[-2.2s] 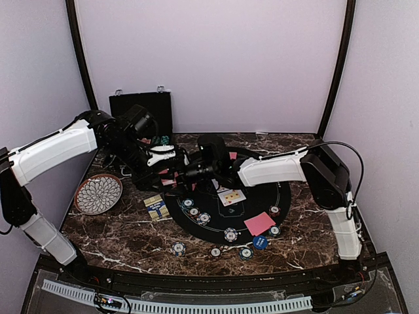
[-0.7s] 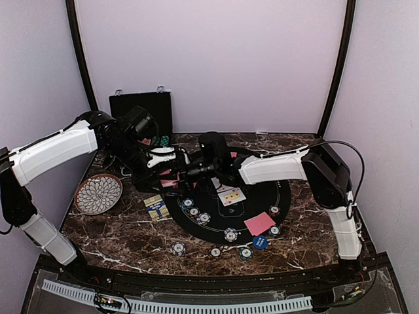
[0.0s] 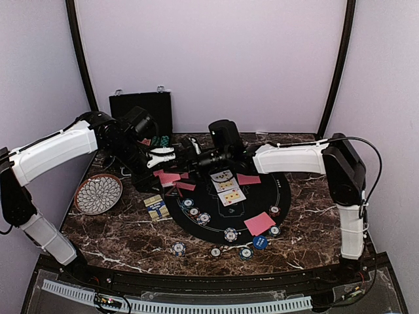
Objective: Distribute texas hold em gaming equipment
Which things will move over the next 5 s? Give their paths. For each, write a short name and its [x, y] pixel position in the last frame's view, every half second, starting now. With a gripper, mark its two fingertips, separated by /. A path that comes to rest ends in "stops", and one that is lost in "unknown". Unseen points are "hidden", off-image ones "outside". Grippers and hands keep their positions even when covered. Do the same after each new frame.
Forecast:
deck of red-backed cards: [168, 178] [167, 178] [167, 178] [167, 178] [167, 178] [167, 178] [167, 178] [165, 179] [161, 182] [156, 185] [150, 189]
red-backed playing card: [168, 177] [167, 176] [167, 175] [168, 175] [168, 175] [168, 175] [170, 174] [182, 169] [211, 162] [239, 175] [258, 187]
left gripper: [164, 189]/[175, 166] [164, 189]/[175, 166] [164, 190]/[175, 166] [164, 190]/[175, 166] [164, 190]/[175, 166] [164, 190]/[175, 166] [163, 190]/[175, 166] [162, 190]/[174, 167] [158, 193]/[170, 171] [153, 196]/[167, 174] [145, 199]/[161, 178]
right gripper: [171, 169]/[179, 181] [166, 173]/[173, 186] [162, 175]/[169, 185] [167, 170]/[172, 177] [174, 166]/[176, 172] [175, 168]/[177, 173] [178, 169]/[180, 173] [193, 164]/[195, 167] [222, 157]/[223, 160] [248, 171]/[250, 174] [267, 183]/[269, 186]

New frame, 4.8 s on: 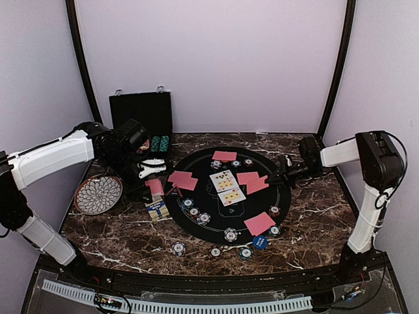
deck of red-backed cards: [153, 188] [143, 194] [135, 208] [135, 219] [138, 223] stops
left gripper: [150, 198]/[164, 176] [137, 204]/[154, 183] [131, 219]/[147, 198] [132, 229]/[148, 209] [135, 233]/[151, 212] [137, 229]/[151, 208] [133, 196]/[140, 183] [126, 170]/[127, 164] [119, 175]/[120, 168] [120, 182]/[121, 173] [119, 193]/[121, 180]
right gripper: [266, 180]/[268, 183] [267, 186]/[270, 191] [264, 183]/[269, 188] [270, 174]/[275, 179] [274, 170]/[280, 175] [277, 172]/[282, 177] [296, 172]/[299, 177] [313, 174]/[316, 180] [320, 177]/[322, 183] [321, 174]/[323, 180] [317, 175]/[319, 182]

